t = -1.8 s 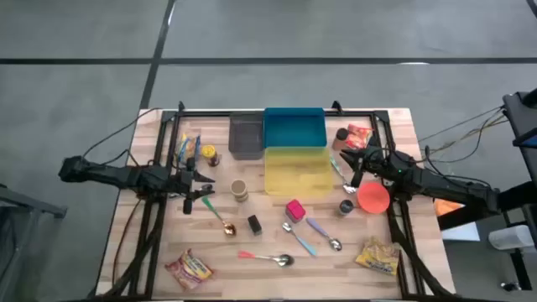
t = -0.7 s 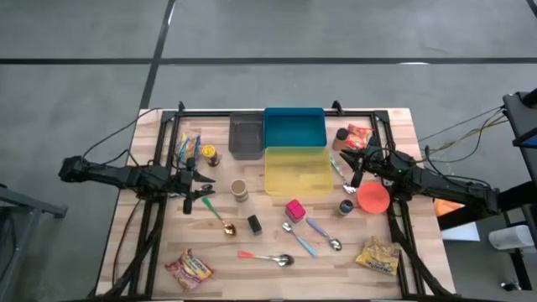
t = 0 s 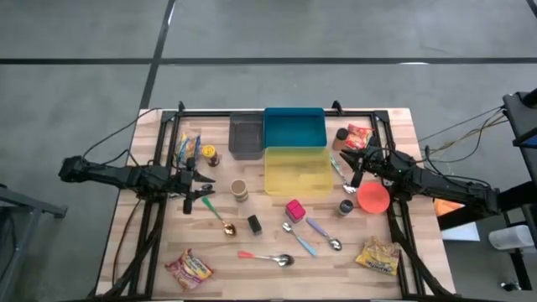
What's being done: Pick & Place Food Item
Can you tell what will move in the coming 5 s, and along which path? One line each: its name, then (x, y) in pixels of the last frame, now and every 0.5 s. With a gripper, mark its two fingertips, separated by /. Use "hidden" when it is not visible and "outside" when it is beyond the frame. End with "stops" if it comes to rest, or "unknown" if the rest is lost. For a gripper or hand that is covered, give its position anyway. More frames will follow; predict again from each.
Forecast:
robot's right gripper: (339, 154)/(340, 151) (339, 154)/(340, 151) (339, 154)/(340, 152) (336, 166)/(336, 164) (334, 158)/(335, 155) (344, 155)/(345, 152) (350, 150)/(351, 147) (352, 153)/(353, 143) (349, 153)/(351, 140) stops

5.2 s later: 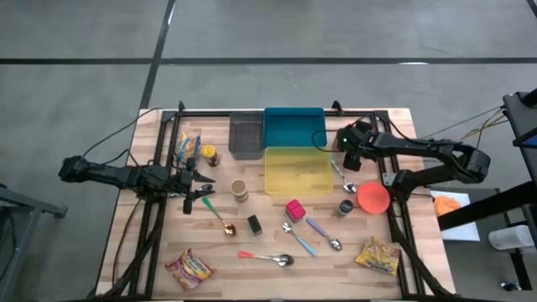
red snack bag: hidden hidden (358, 141) (358, 142) (358, 142) (358, 144) (353, 146) (346, 142) (337, 136) (323, 129) (318, 124)
robot's right gripper: (348, 150)/(353, 137) (346, 152)/(350, 139) (346, 149)/(350, 138) (348, 147)/(350, 143) (350, 146)/(350, 145) (350, 145)/(350, 145) (344, 145)/(344, 145) (341, 144)/(341, 144) (335, 133)/(335, 133) (319, 131)/(319, 131) (313, 119)/(313, 119)

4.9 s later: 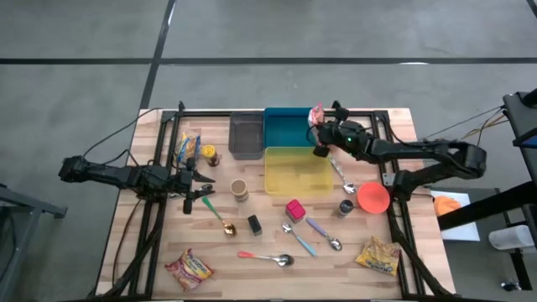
red snack bag: (318, 123) (316, 126) (315, 127) (313, 127) (307, 131) stops
robot's right gripper: (314, 121)/(314, 121) (310, 125)/(310, 125) (309, 126)/(310, 126) (308, 127)/(314, 119) (307, 123)/(314, 114) (315, 148)/(321, 139) (320, 174)/(323, 164) (329, 197)/(332, 187) (353, 216)/(360, 207) (365, 236)/(374, 228) (371, 238)/(380, 231)

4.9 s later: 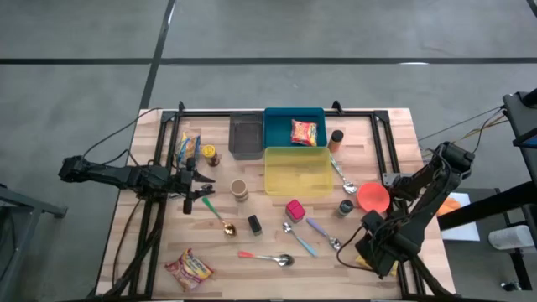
yellow snack bag: (378, 256) (378, 256) (378, 256) (378, 256) (378, 256) (378, 257) (374, 257) (367, 255) (356, 239) (338, 202) (321, 165)
robot's right gripper: (371, 237)/(380, 229) (369, 241)/(378, 234) (372, 243)/(381, 236) (371, 246)/(380, 239) (373, 244)/(376, 240) (374, 243)/(375, 242) (373, 246)/(373, 246) (366, 239)/(366, 238) (346, 238)/(346, 238) (327, 206)/(327, 205) (320, 157)/(320, 157)

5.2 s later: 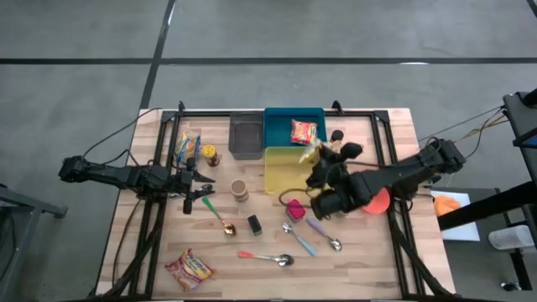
yellow snack bag: (315, 152) (298, 144) (284, 131) (286, 114) (289, 120) (294, 125) (292, 127) (288, 128) stops
robot's right gripper: (321, 143)/(321, 143) (296, 143)/(296, 142) (288, 119)/(288, 119) (289, 102)/(289, 102) (292, 110)/(292, 110) (294, 121)/(294, 120) (290, 120)/(290, 120) (287, 123)/(293, 117) (284, 124)/(290, 116) (301, 146)/(305, 136) (323, 163)/(325, 153)

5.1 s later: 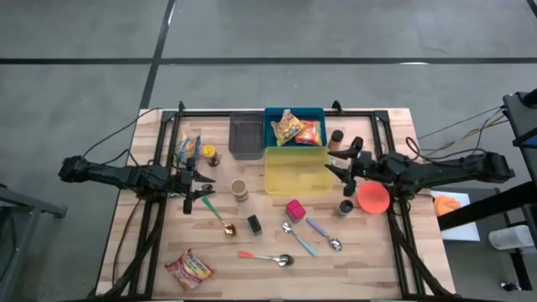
robot's left gripper: (215, 182)/(215, 192) (215, 182)/(215, 192) (215, 182)/(215, 192) (215, 182)/(215, 192) (215, 182)/(215, 192) (215, 185)/(215, 190) (208, 187)/(213, 191) (194, 215)/(202, 218) (184, 244)/(193, 245) (181, 248)/(196, 248) (182, 248)/(199, 250)

